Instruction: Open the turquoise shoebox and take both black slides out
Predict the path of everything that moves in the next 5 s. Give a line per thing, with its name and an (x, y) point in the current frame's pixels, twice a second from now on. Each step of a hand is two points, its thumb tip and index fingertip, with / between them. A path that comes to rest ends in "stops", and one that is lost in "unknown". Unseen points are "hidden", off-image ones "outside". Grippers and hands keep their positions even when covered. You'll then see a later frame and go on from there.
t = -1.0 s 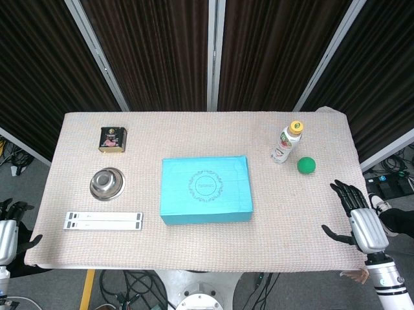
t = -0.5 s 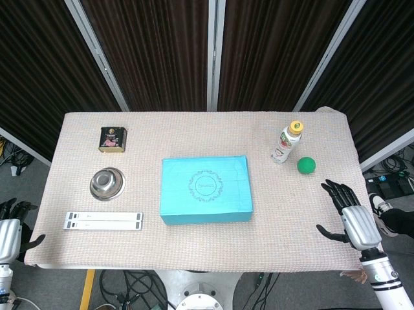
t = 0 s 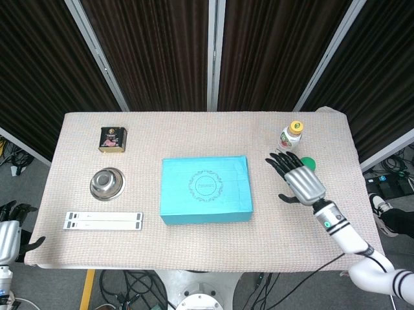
turquoise shoebox: (206, 190) (206, 190) (199, 190) (198, 189) (194, 180) (196, 170) stops
black slide sandal: hidden hidden hidden hidden (200, 198) (200, 197) (200, 197) (200, 198) (198, 198) (195, 195) (210, 179)
left robot hand: (45, 237)/(38, 209) (43, 238)/(36, 211) (45, 239)/(38, 211) (45, 239)/(38, 211) (43, 240)/(35, 212) (42, 242)/(33, 214) (42, 242)/(35, 214) (42, 244)/(35, 217) stops
right robot hand: (279, 195)/(265, 160) (254, 184)/(238, 150) (246, 184)/(231, 163) (244, 178)/(231, 162) (236, 163)/(238, 143) (224, 145)/(241, 119) (227, 145)/(236, 108) (214, 194)/(195, 162) (199, 199)/(181, 178) (192, 194)/(181, 183) (212, 180)/(199, 166)

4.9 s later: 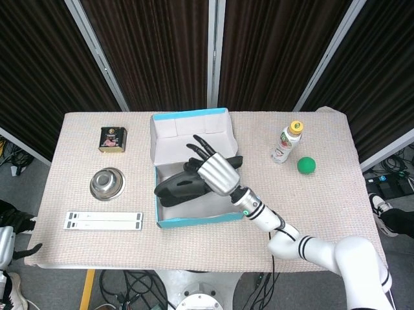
black slide sandal: (196, 180) (268, 178) (285, 191) (286, 189) (276, 197) stops
black slide sandal: (197, 187) (197, 187) (197, 188) (197, 188) (197, 188) (197, 188) (198, 188) (198, 187) (220, 176) (261, 171) (267, 167)
left robot hand: (42, 244)/(36, 218) (47, 242)/(40, 214) (49, 242)/(43, 214) (48, 242)/(41, 214) (47, 243)/(40, 214) (45, 244)/(38, 216) (43, 245)/(36, 217) (44, 245)/(36, 218) (46, 244)/(39, 216) (48, 243)/(43, 215) (51, 242)/(45, 214)
right robot hand: (197, 181)/(184, 167) (270, 179)/(257, 162) (282, 187)/(275, 175) (278, 185)/(267, 153) (262, 190)/(243, 158) (217, 205)/(186, 176) (197, 197)/(182, 179) (185, 192)/(180, 181) (214, 181)/(205, 168) (257, 174)/(250, 160) (280, 184)/(275, 164)

